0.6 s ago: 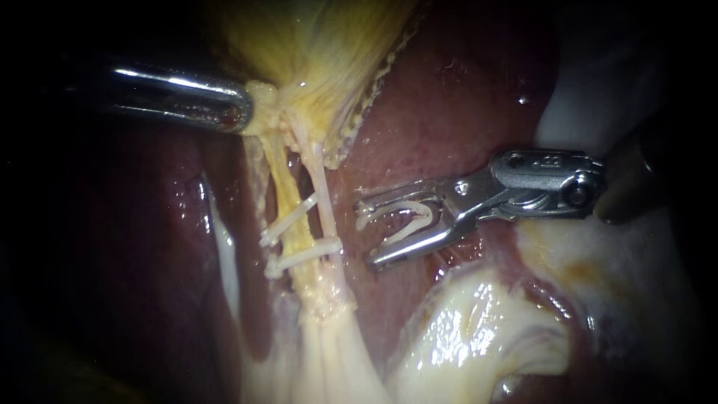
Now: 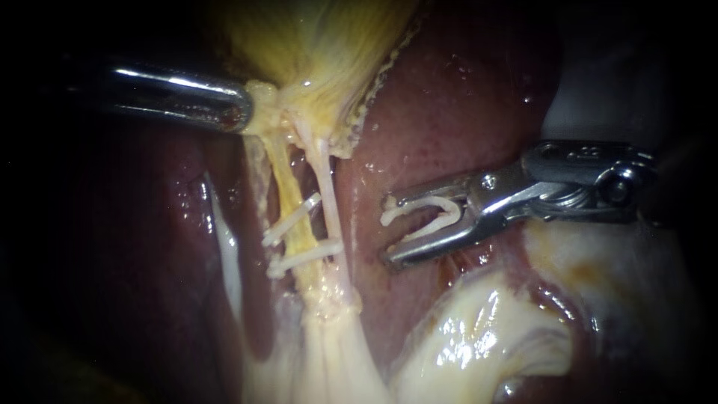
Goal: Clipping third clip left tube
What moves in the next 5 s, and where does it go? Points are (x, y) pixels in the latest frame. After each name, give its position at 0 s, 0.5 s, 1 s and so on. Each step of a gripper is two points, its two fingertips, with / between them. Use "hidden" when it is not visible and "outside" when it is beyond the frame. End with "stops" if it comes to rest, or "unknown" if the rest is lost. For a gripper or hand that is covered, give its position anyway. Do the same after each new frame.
white surgical clip: (423, 221) (400, 206) (377, 191) (359, 181) (348, 178) (337, 175) (384, 174) (349, 183) (341, 185) (323, 182) (303, 181)
right gripper: (384, 201)/(387, 261) (362, 185)/(359, 246) (341, 170)/(332, 230) (323, 160)/(311, 218) (312, 159)/(299, 211) (301, 158)/(287, 204) (347, 158)/(333, 208) (313, 165)/(294, 222) (308, 169)/(292, 219) (288, 164)/(274, 214) (264, 164)/(254, 213)

